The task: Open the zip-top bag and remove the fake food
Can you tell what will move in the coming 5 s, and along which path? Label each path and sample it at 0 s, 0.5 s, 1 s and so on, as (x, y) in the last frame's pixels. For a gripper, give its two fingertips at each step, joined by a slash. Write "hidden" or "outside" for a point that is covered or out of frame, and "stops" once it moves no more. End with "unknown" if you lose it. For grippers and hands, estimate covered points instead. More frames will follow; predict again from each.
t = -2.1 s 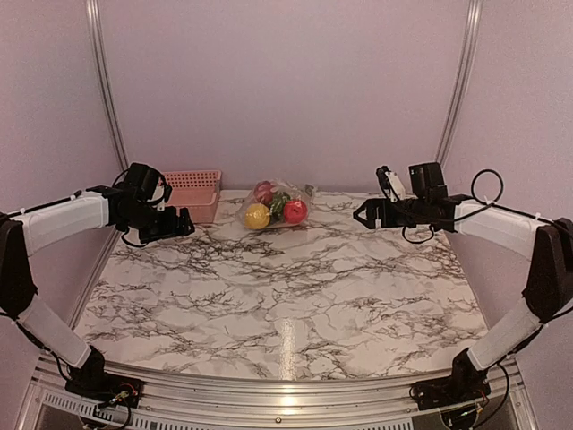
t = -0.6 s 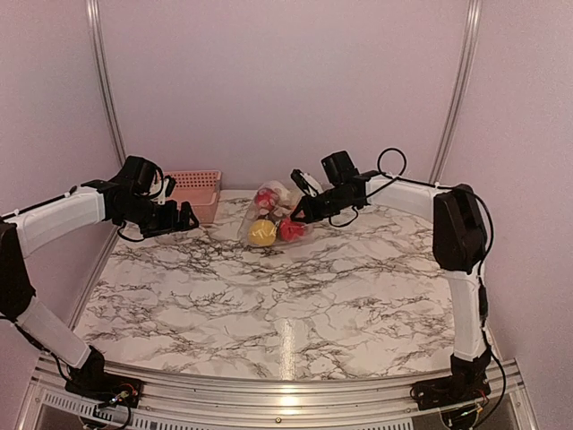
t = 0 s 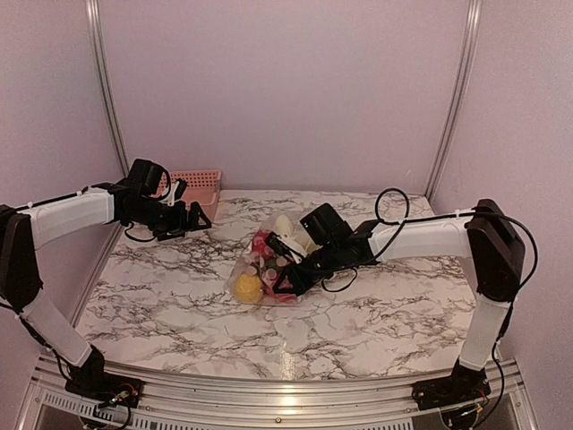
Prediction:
clear zip-top bag: (278, 262) (283, 264) (283, 264) (283, 264) (283, 261) (287, 251) (295, 248) (298, 251) (297, 253) (294, 250) (291, 246)
white toy radish with green leaves: (284, 229) (287, 234) (287, 234) (287, 234) (285, 230) (280, 224) (278, 236) (282, 243) (281, 247) (279, 250) (276, 252)
white toy radish with green leaves: (309, 241) (315, 244) (315, 244) (315, 244) (313, 239) (309, 224) (303, 223) (305, 228) (305, 231) (300, 231) (292, 230)
red toy apple: (264, 243) (269, 245) (269, 245) (269, 245) (266, 244) (267, 248) (284, 268) (294, 275) stops
red toy tomato: (282, 288) (281, 290) (281, 290) (281, 290) (282, 289) (293, 283) (314, 278) (320, 281) (321, 283) (321, 279) (320, 274)
toy orange: hidden (304, 271) (304, 271) (303, 271) (301, 267) (307, 256) (321, 248) (325, 251) (325, 253) (322, 251) (317, 247)
dark purple toy eggplant: (269, 267) (268, 268) (268, 268) (267, 268) (268, 267) (278, 264) (300, 259) (307, 265) (308, 266) (308, 267) hidden
robot's left gripper: (185, 233)/(211, 225) (204, 244)/(230, 239) (211, 245)/(237, 241) (210, 245)/(236, 241) (208, 244)/(235, 241) (203, 208)/(228, 202) (196, 190)/(213, 188) (235, 183)/(242, 198) (270, 192)/(274, 207) (284, 212)/(285, 215) (262, 209)/(262, 209)
robot's right gripper: (275, 289)/(275, 289) (279, 269)/(291, 266) (329, 203)/(346, 211) (323, 217)/(341, 226) (322, 230)/(324, 232) (305, 185)/(306, 186) (296, 197)/(297, 195) (298, 208)/(299, 206) (298, 214)/(298, 211) (297, 214)/(298, 212) (318, 208)/(323, 195)

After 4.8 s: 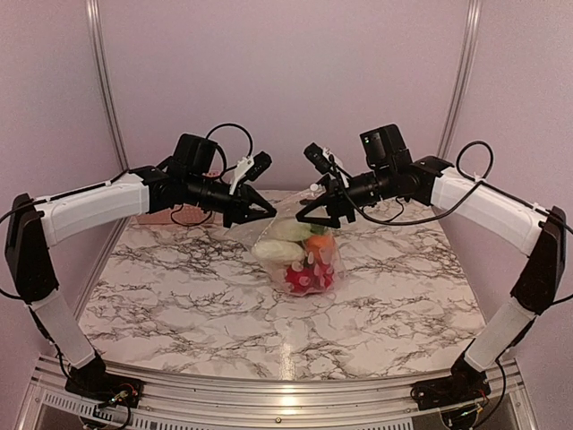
white toy radish with green leaves: (278, 252) (274, 252) (269, 253) (265, 253) (262, 253) (262, 253) (263, 254) (265, 257) (268, 258) (273, 256) (276, 251)
white toy radish with green leaves: (295, 230) (290, 230) (285, 230) (282, 230) (282, 231) (282, 233) (283, 233) (285, 235) (288, 238) (295, 240) (300, 236)
red toy apple: (300, 277) (296, 277) (291, 277) (287, 277) (285, 279) (284, 280) (285, 281) (287, 283) (289, 286) (290, 289) (292, 284)
red toy tomato: (321, 275) (318, 274) (314, 272) (311, 272) (311, 277) (311, 279) (311, 279) (313, 281) (315, 284) (316, 290) (318, 287)
toy orange: (320, 247) (315, 246) (310, 245) (306, 245) (307, 248) (307, 249) (308, 250) (311, 253) (314, 257) (314, 262) (317, 260)
dark purple toy eggplant: hidden hidden hidden (295, 261) (295, 262) (295, 263) (296, 264) (298, 266) (300, 269) (302, 275) (305, 274)
robot's left gripper: (274, 212)/(274, 213) (261, 208)/(261, 208) (261, 212)/(261, 212) (260, 212)/(260, 213) (266, 183)/(271, 197) (288, 176)/(294, 187) (293, 180)/(295, 184) (290, 188)/(291, 190) (280, 197)/(281, 199) (245, 200)/(246, 201) (227, 196)/(228, 198)
robot's right gripper: (298, 217)/(302, 202) (315, 196)/(320, 185) (304, 191)/(306, 181) (297, 196)/(297, 196) (291, 193)/(291, 193) (290, 195)/(290, 195) (289, 196)/(289, 196) (291, 201)/(291, 201) (302, 201)/(302, 201) (328, 197)/(328, 197) (338, 196)/(338, 196)

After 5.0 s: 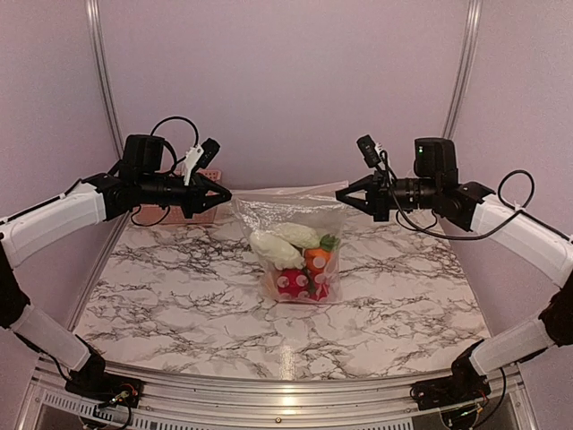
clear zip-top bag: (293, 240) (296, 226) (303, 251) (304, 253) (304, 253) (312, 230) (357, 193) (339, 222) (324, 238) (319, 238) (313, 244)
white toy radish with green leaves: (276, 250) (278, 232) (284, 262) (285, 263) (284, 263) (292, 244) (337, 207) (317, 226) (302, 235) (298, 236) (292, 241)
white toy radish with green leaves: (301, 236) (299, 218) (304, 250) (305, 252) (305, 252) (314, 236) (361, 200) (346, 226) (333, 240) (328, 240) (322, 245)
yellow toy lemon: (273, 282) hidden hidden hidden hidden (278, 254) hidden hidden hidden hidden hidden
red toy apple: (292, 283) (287, 262) (287, 285) (288, 286) (287, 286) (289, 270) (338, 231) hidden hidden hidden hidden
red toy tomato: (319, 287) (316, 267) hidden hidden hidden (316, 274) hidden hidden (359, 265) (354, 264) (352, 265)
toy orange: (317, 260) (314, 242) (322, 268) (323, 269) (322, 270) (323, 259) (365, 231) (353, 253) (340, 265) (334, 265) (329, 267)
dark purple toy eggplant: (305, 273) (304, 254) (307, 247) (308, 248) (308, 248) hidden hidden hidden (349, 240) (345, 239) (342, 239)
robot's left gripper: (227, 194)/(228, 195) (249, 177)/(250, 179) (253, 210)/(254, 212) (256, 213)/(256, 216) (254, 211)/(255, 214) (233, 174)/(259, 200) (217, 166)/(249, 172) (227, 215)/(254, 211) (263, 232)/(275, 223) (279, 228)/(281, 227) (251, 240)/(251, 240)
robot's right gripper: (338, 196)/(338, 196) (325, 197)/(326, 195) (321, 217)/(329, 199) (302, 224)/(311, 213) (300, 222)/(301, 222) (318, 183)/(318, 183) (364, 147)/(364, 147) (307, 202)/(308, 202) (293, 194)/(294, 194) (292, 195)/(292, 195) (296, 206)/(296, 206)

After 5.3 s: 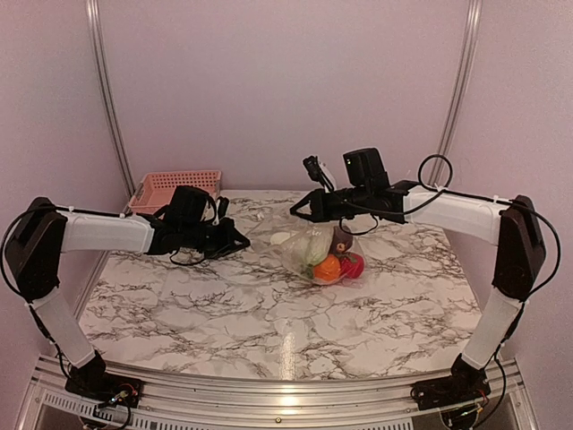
clear zip-top bag: (310, 247) (309, 246) (314, 249) (318, 254) (324, 260) (326, 265) (328, 269) stops
white toy radish with green leaves: (289, 244) (289, 247) (287, 250) (283, 253) (288, 259) (294, 264) (299, 269) (296, 279) (299, 279) (302, 280) (289, 277)
white toy radish with green leaves: (318, 247) (321, 247) (318, 251) (317, 257) (322, 263) (326, 268) (330, 273) (333, 275) stops
red toy tomato: (351, 265) (352, 263) (350, 262) (351, 261) (354, 260) (358, 259) (361, 258) stops
toy orange: (327, 268) (331, 270) (330, 270) (332, 272) (337, 274) (342, 274) (346, 274) (352, 271) stops
dark purple toy eggplant: (340, 239) (339, 239) (337, 239) (337, 241) (340, 246) (344, 250) (347, 253) hidden hidden hidden hidden
robot's left gripper: (247, 243)/(248, 243) (250, 211)/(256, 206) (269, 250)/(279, 247) (262, 250)/(274, 263) (280, 247)/(293, 268) (282, 256)/(293, 284) (291, 250)/(304, 275) (280, 288)/(288, 309) (297, 255)/(309, 277) (288, 284)/(294, 296) (281, 280)/(289, 292)
robot's right gripper: (291, 212)/(292, 212) (285, 211)/(285, 211) (285, 219)/(285, 219) (285, 233)/(285, 233) (291, 239)/(291, 239) (296, 251)/(296, 251) (301, 257)/(301, 257) (303, 261)/(303, 261) (306, 262)/(306, 262) (306, 263)/(306, 263) (301, 261)/(302, 261)

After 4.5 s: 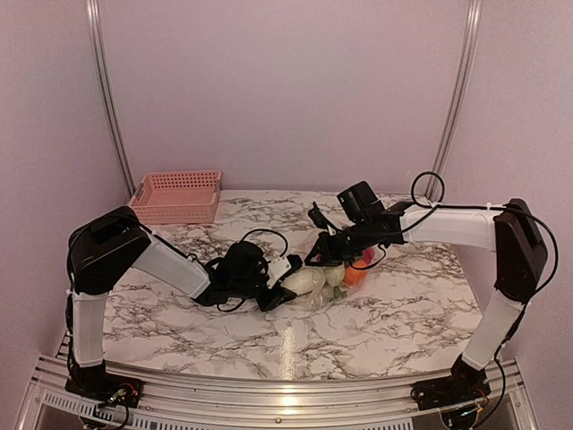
clear zip-top bag: (329, 271) (328, 270) (327, 270) (325, 265) (326, 263) (327, 262) (327, 258) (326, 252) (320, 246) stops
white toy radish with green leaves: (302, 280) (289, 277) (277, 273) (240, 234) (192, 184) (163, 184) (173, 190) (179, 195) stops
white toy radish with green leaves: (335, 275) (333, 277) (331, 279) (330, 274) (331, 273) (331, 272) (330, 266) (329, 259) (321, 252) (312, 248) (309, 247)
toy orange: (355, 271) (354, 272) (353, 272) (353, 271) (354, 271) (355, 270) (354, 267) (352, 264) (343, 262) (334, 263) (331, 264)
robot's left gripper: (288, 284)/(294, 296) (281, 280)/(289, 292) (253, 279)/(264, 291) (220, 255)/(234, 262) (182, 190)/(195, 183) (161, 191)/(170, 181) (174, 193)/(181, 182) (175, 191)/(190, 173) (212, 197)/(223, 187) (267, 219)/(271, 216) (279, 241)/(283, 238)
robot's right gripper: (306, 263)/(306, 263) (301, 261)/(302, 261) (305, 265)/(305, 265) (310, 257)/(310, 257) (311, 256)/(312, 256) (313, 254)/(313, 254) (312, 245)/(312, 245) (309, 242)/(309, 242) (293, 223)/(293, 223) (274, 223)/(275, 223) (272, 216)/(272, 216)

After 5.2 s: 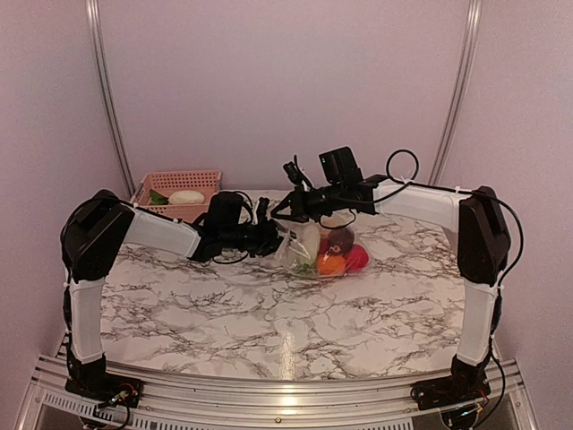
white toy radish with green leaves: (308, 246) (309, 247) (311, 249) (310, 250) (306, 252) (299, 254) (273, 244) (235, 216) (191, 164) (172, 177) (164, 194)
yellow toy lemon: (331, 230) (330, 231) (330, 232) (332, 231) (331, 230) (334, 230) (341, 233) (346, 234) stops
red toy tomato: (355, 257) (356, 256) (358, 256) (360, 260) (356, 260) (356, 262) (362, 263) (365, 263) stops
dark purple toy eggplant: (340, 239) (341, 239) (342, 240) (340, 247) (335, 249) (334, 250) (341, 249) (346, 248) stops
robot's left gripper: (289, 243)/(295, 237) (289, 249)/(299, 240) (293, 256)/(304, 247) (294, 257)/(308, 247) (297, 257)/(312, 248) (290, 259)/(299, 254) (264, 249)/(273, 243) (228, 222)/(235, 214) (183, 165)/(190, 156) (165, 181)/(171, 171) (162, 190)/(173, 173)
robot's right gripper: (272, 215)/(273, 215) (322, 200)/(332, 205) (345, 220)/(360, 227) (344, 232)/(348, 235) (341, 231)/(342, 231) (346, 232)/(346, 232) (358, 231)/(358, 231) (363, 230)/(364, 230) stops

